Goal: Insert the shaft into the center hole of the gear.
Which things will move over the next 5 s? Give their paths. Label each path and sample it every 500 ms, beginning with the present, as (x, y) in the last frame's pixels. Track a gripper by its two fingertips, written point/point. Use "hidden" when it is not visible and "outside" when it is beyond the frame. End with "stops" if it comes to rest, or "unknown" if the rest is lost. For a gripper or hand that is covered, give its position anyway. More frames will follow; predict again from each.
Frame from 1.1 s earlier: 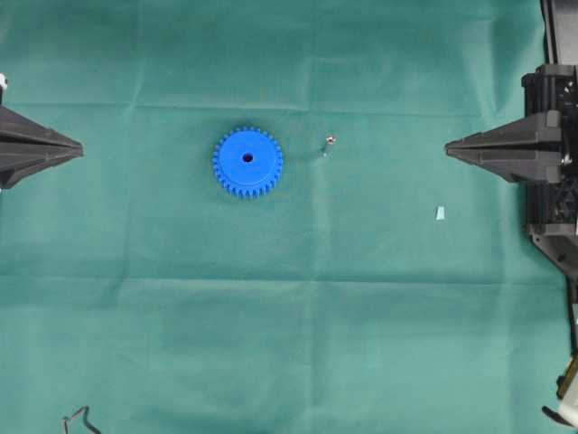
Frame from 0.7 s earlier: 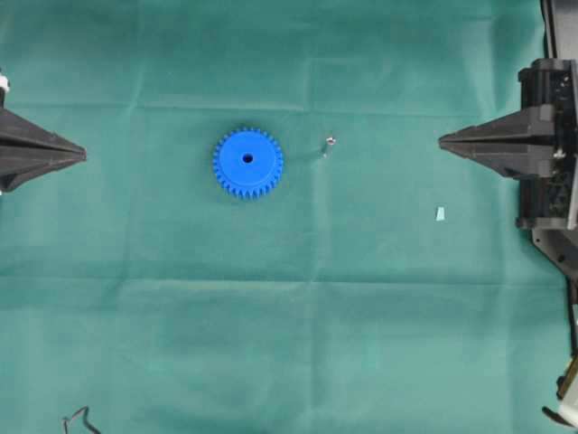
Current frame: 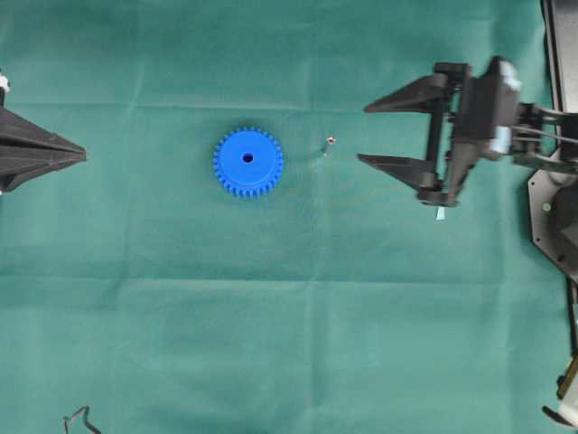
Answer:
small metal shaft: (330, 144) (330, 144) (330, 144) (331, 138) (332, 137) (335, 125) (309, 126) (261, 130) (250, 141) (247, 146) (242, 145)
robot's right gripper: (359, 161)/(369, 101) (325, 155)/(340, 108) (316, 156)/(331, 112) (323, 139)/(327, 130) (325, 139)/(328, 130) (331, 130)/(334, 120) (297, 130)/(300, 120) (245, 136)/(247, 125) (244, 142)/(246, 132) (239, 153)/(242, 143) (237, 146)/(240, 135)

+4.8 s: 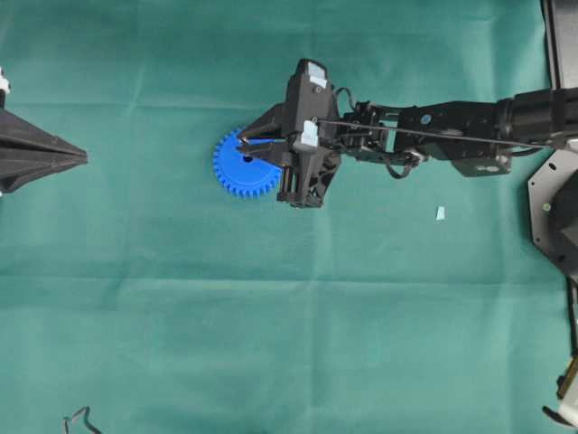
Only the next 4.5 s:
small metal shaft: (245, 143) (237, 149) (230, 151) (249, 148) (246, 143) (245, 148) (245, 153) stops
robot's right gripper: (238, 147)/(240, 137) (233, 154)/(236, 144) (226, 158)/(229, 148) (240, 152)/(243, 141) (233, 147)/(236, 137) (231, 155)/(234, 145) (234, 161)/(237, 151) (234, 162)/(236, 152) (233, 177)/(243, 141) unknown

